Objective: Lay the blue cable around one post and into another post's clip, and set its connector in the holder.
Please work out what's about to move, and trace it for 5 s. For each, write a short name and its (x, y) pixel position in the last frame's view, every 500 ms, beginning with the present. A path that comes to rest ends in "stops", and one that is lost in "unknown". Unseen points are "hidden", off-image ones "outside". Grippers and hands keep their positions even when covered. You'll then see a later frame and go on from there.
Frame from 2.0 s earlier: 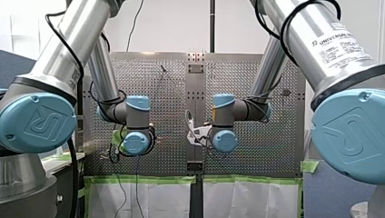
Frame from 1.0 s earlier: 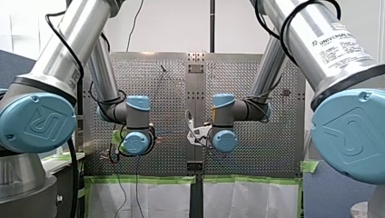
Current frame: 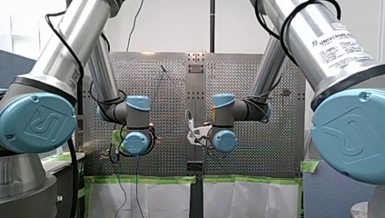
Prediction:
blue cable: (150, 140) (150, 140) (150, 140) (151, 141) (152, 143) (154, 144) (156, 143) (160, 132) (161, 120) (154, 113) (151, 107)
robot's left gripper: (151, 133) (151, 133) (151, 133) (151, 133) (154, 138) (159, 140) (159, 136) (162, 117) (164, 93) (156, 78) (148, 73)
robot's right gripper: (209, 129) (209, 129) (208, 136) (208, 137) (208, 137) (207, 137) (210, 128) (208, 98) (206, 68) (209, 62) (207, 53)

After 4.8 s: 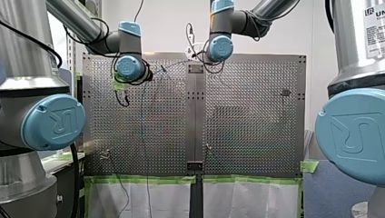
blue cable: (150, 108) (152, 106) (153, 103) (154, 100) (156, 98) (155, 100) (156, 106) (157, 111) (162, 109) (172, 107) (177, 106)
robot's left gripper: (149, 74) (149, 68) (151, 65) (149, 53) (151, 49) (150, 51) (150, 63) (152, 76) (152, 80) stops
robot's right gripper: (208, 57) (206, 45) (204, 46) (205, 43) (207, 46) (211, 51) (217, 59) (219, 72) (224, 90) (240, 108) (250, 136)

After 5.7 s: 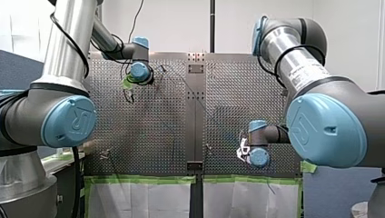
blue cable: (182, 104) (188, 105) (190, 108) (189, 113) (184, 119) (178, 127) (174, 131) (172, 133) (170, 134) stops
robot's right gripper: (260, 158) (271, 166) (271, 175) (263, 191) (259, 212) outside (255, 215) (258, 197) (258, 172) (254, 158) (255, 158)

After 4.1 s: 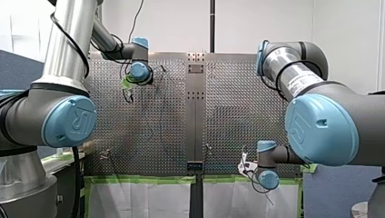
robot's left gripper: (150, 79) (150, 79) (151, 79) (150, 81) (152, 82) (151, 82) (149, 81) (146, 79) (146, 75) (147, 73) (147, 65)
robot's right gripper: (256, 167) (255, 159) (254, 156) (250, 156) stops

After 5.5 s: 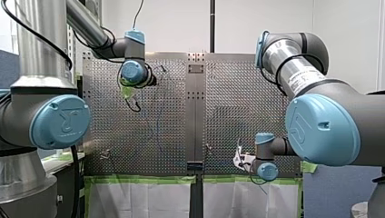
robot's left gripper: (153, 80) (158, 107) (156, 115) (152, 90) (147, 67) (149, 64) (147, 53) (148, 41) (149, 34) (149, 41) (147, 42)

